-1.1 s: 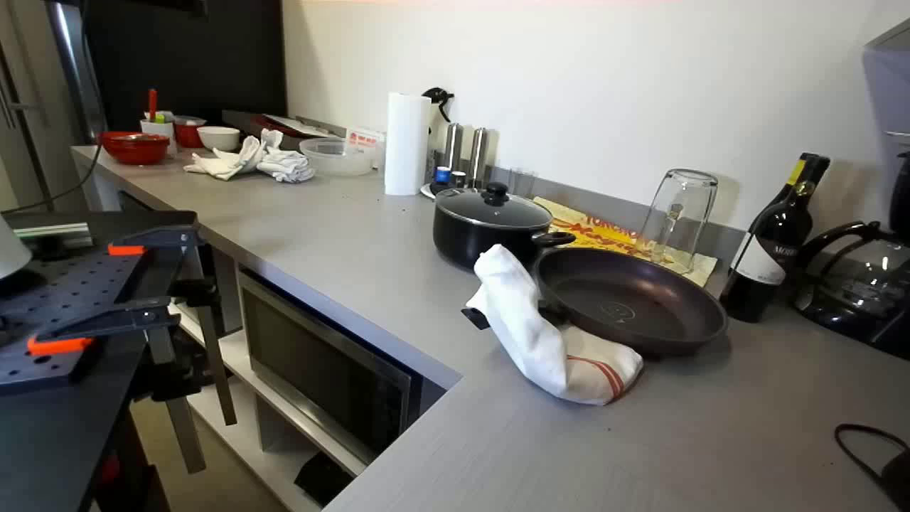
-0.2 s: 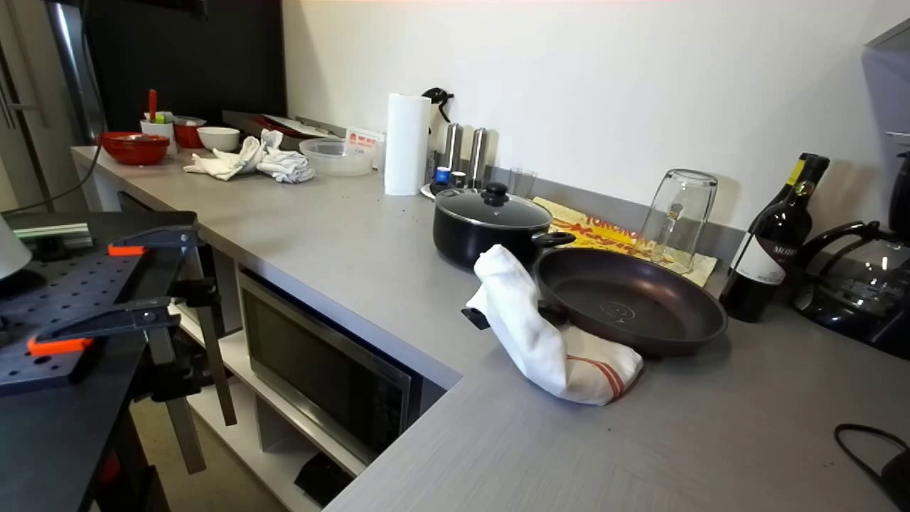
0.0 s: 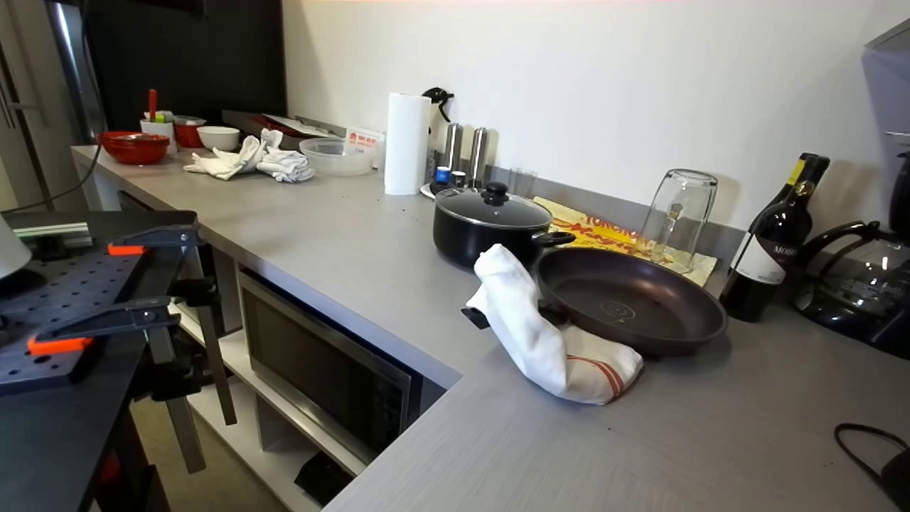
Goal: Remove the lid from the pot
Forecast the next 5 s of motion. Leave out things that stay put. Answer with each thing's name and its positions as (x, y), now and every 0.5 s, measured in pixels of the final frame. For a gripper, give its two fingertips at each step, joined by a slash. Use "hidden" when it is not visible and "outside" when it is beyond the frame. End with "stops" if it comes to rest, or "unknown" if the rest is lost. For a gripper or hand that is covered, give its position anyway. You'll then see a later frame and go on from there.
gripper: outside outside outside (481, 55)/(442, 51) (494, 96)/(455, 88) (485, 132)/(448, 122) (488, 161)/(453, 150) (505, 175)/(471, 164) (507, 192)/(474, 180) (507, 197)/(474, 185) (503, 199)/(484, 192)

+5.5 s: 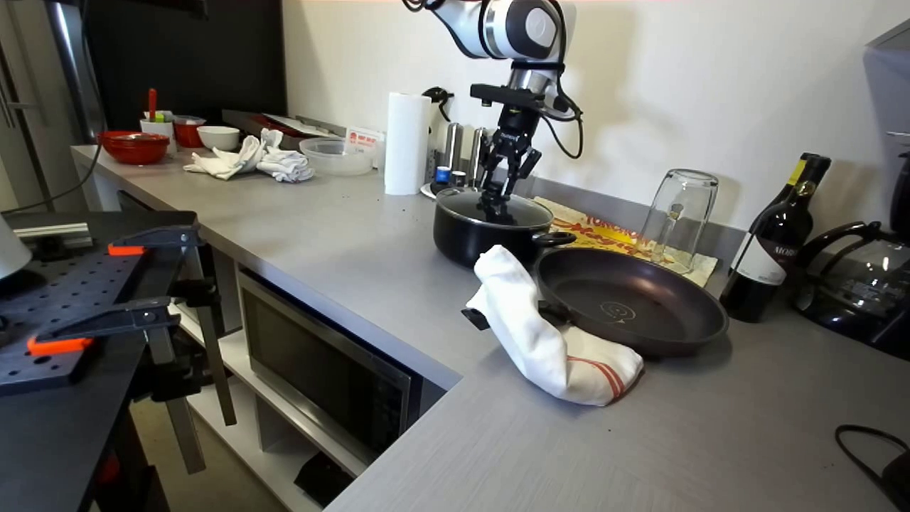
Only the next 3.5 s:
glass lid with black knob: (493, 208) (483, 189) (472, 171) (453, 163) (399, 196) (347, 226) (332, 227) (328, 243)
gripper: (503, 198)/(485, 192) (505, 176)/(487, 171) (494, 146)/(476, 141) (466, 150)/(447, 145) (414, 191)/(398, 184) (349, 215)/(336, 207) (334, 212)/(322, 205) (339, 211)/(319, 198)

